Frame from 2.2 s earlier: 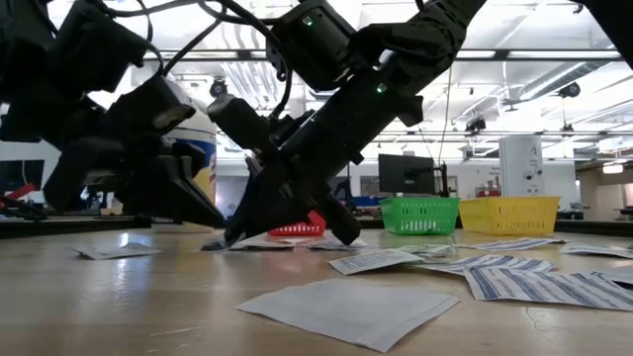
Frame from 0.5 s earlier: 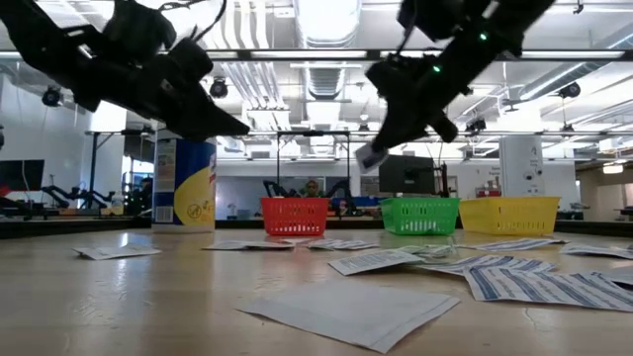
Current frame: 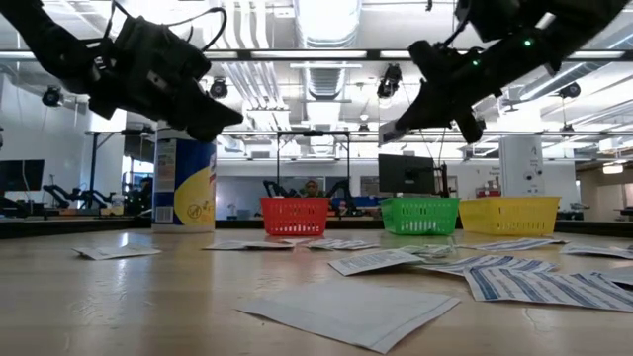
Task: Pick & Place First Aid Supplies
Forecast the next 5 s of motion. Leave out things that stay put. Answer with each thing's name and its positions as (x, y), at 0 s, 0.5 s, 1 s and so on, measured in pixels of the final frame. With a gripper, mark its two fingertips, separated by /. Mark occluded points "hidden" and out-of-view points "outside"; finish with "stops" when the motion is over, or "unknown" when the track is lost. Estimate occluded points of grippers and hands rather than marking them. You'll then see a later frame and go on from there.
small white and blue packet: (393, 132) (400, 135) (418, 176) (414, 203) hidden hidden hidden hidden hidden hidden hidden
robot's left gripper: (239, 119)/(239, 119) (243, 112)/(243, 112) (248, 103)/(248, 103) (240, 122)/(240, 122) (230, 122)/(230, 122) (204, 114)/(204, 114) (192, 134)/(192, 134) (203, 126)/(203, 126) (247, 141)/(247, 141) (281, 176)/(281, 176) (308, 210)/(308, 210)
robot's right gripper: (396, 128)/(396, 128) (403, 133)/(403, 133) (423, 169)/(423, 169) (415, 198)/(415, 198) (413, 194)/(413, 194) (411, 187)/(419, 191) (395, 144)/(401, 150) (393, 124)/(397, 129) (392, 137)/(396, 142) (376, 168)/(380, 172) (376, 176)/(380, 180)

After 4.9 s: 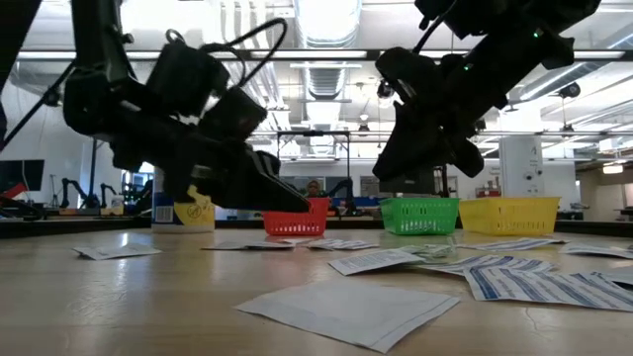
blue-striped wipe packet: (338, 244) (336, 243) (334, 242) (336, 240) (340, 236) (340, 237) (337, 235) (332, 218) (327, 183) (324, 171) (314, 157)
robot's left gripper: (304, 205)/(304, 205) (312, 229)/(312, 229) (303, 241)/(303, 241) (297, 250)/(297, 250) (296, 251)/(296, 251) (301, 243)/(301, 243) (302, 242)/(302, 242) (314, 195)/(314, 195) (295, 132)/(295, 132) (271, 134)/(271, 134) (270, 129)/(270, 129)
robot's right gripper: (376, 176)/(380, 180) (373, 181)/(378, 185) (362, 221)/(370, 226) (358, 231)/(375, 243) (348, 223)/(362, 236) (347, 235)/(358, 244) (340, 230)/(341, 230) (341, 223)/(341, 223) (331, 174)/(331, 174) (325, 161)/(325, 162) (316, 147)/(316, 147)

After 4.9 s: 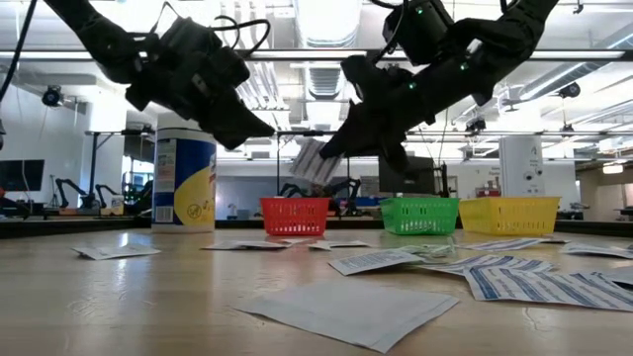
blue-striped wipe packet: (316, 162) (302, 136) (291, 120) (288, 116) (289, 115) (285, 134) (282, 154) (289, 181) (291, 192) hidden hidden
robot's left gripper: (269, 131)/(269, 131) (273, 130)/(271, 121) (275, 123)/(273, 113) (275, 111)/(275, 109) (275, 110)/(275, 110) (277, 131)/(277, 131) (270, 144)/(270, 144) (280, 175)/(280, 175) (280, 187)/(280, 187) (279, 185)/(280, 184) (282, 175)/(287, 173)
robot's right gripper: (321, 155)/(321, 155) (306, 130)/(306, 131) (295, 110)/(295, 110) (295, 111)/(295, 111) (294, 110)/(297, 115) (326, 112)/(332, 122) (334, 125)/(339, 134) (331, 131)/(335, 138) (334, 136)/(338, 142) (339, 140)/(343, 146) (339, 140)/(343, 145)

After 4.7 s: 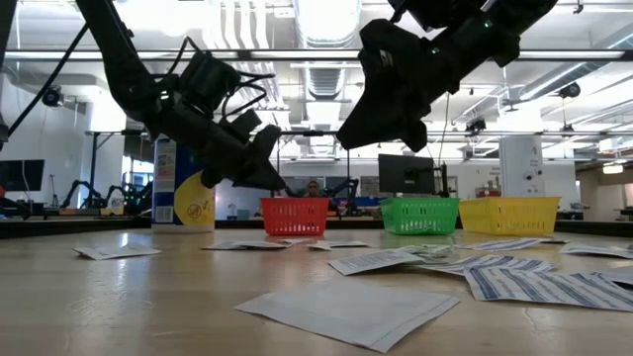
robot's left gripper: (276, 186)/(280, 184) (293, 164)/(297, 162) (293, 149)/(295, 147) (287, 143)/(285, 141) (318, 194)/(319, 193) (321, 221)/(322, 221) (316, 226)/(318, 226) (319, 223)/(320, 223) (317, 239)/(318, 240) (314, 242)/(316, 243) (310, 247)/(312, 248)
robot's right gripper: (339, 139)/(343, 146) (340, 139)/(343, 144) (342, 134)/(346, 142) (345, 134)/(350, 142) (351, 154)/(361, 168) (350, 215)/(361, 225) (350, 226)/(364, 237) (349, 226)/(363, 236) (348, 224)/(362, 234) (356, 230)/(372, 241) (357, 238)/(375, 251)

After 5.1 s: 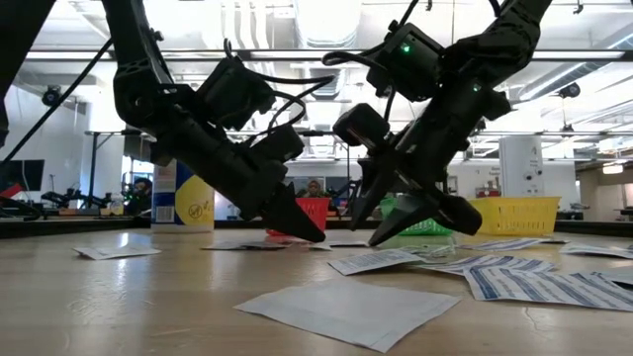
plain white packet: (345, 243) (344, 242) (341, 242) (338, 242) (337, 244) (337, 244) (338, 244) (341, 244) (341, 243) (342, 234) (337, 224)
robot's left gripper: (310, 247)/(311, 248) (309, 250)/(311, 250) (304, 268)/(305, 268) (312, 251)/(313, 251) (316, 207)/(316, 206) (309, 219)/(307, 219) (313, 238)/(313, 239) (313, 249)/(312, 250) (314, 247)/(314, 248) (317, 243)/(316, 244) (320, 208)/(320, 207)
robot's right gripper: (359, 239)/(377, 252) (355, 254)/(373, 267) (347, 249)/(365, 262) (348, 249)/(365, 262) (353, 253)/(366, 263) (352, 233)/(361, 240) (340, 221)/(352, 230) (338, 233)/(354, 246) (342, 236)/(356, 249) (343, 238)/(345, 239) (341, 231)/(341, 231)

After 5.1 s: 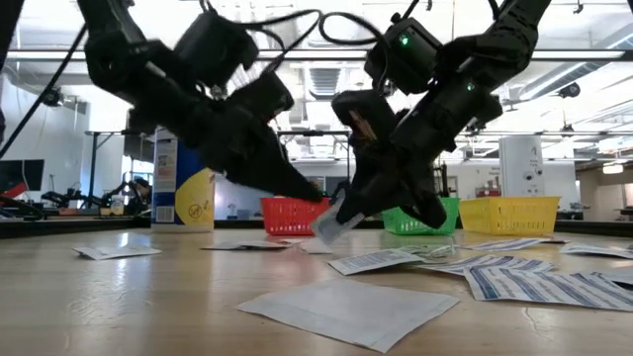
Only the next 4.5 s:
plain white packet: (336, 222) (354, 174) (374, 142) (399, 162) (409, 192) (410, 205) (410, 205) hidden hidden hidden
robot's left gripper: (316, 195)/(316, 194) (285, 136)/(284, 134) (248, 145)/(247, 143) (246, 156)/(245, 153) (243, 162)/(243, 159) (242, 164)/(241, 162) (249, 153)/(247, 151) (256, 127)/(254, 123) stops
robot's right gripper: (340, 222)/(340, 222) (354, 173)/(354, 173) (375, 139)/(375, 139) (403, 165)/(403, 165) (410, 195)/(410, 195) (411, 202)/(412, 202) (411, 202)/(412, 202) (403, 182)/(412, 187) (396, 145)/(402, 152) (413, 138)/(416, 144)

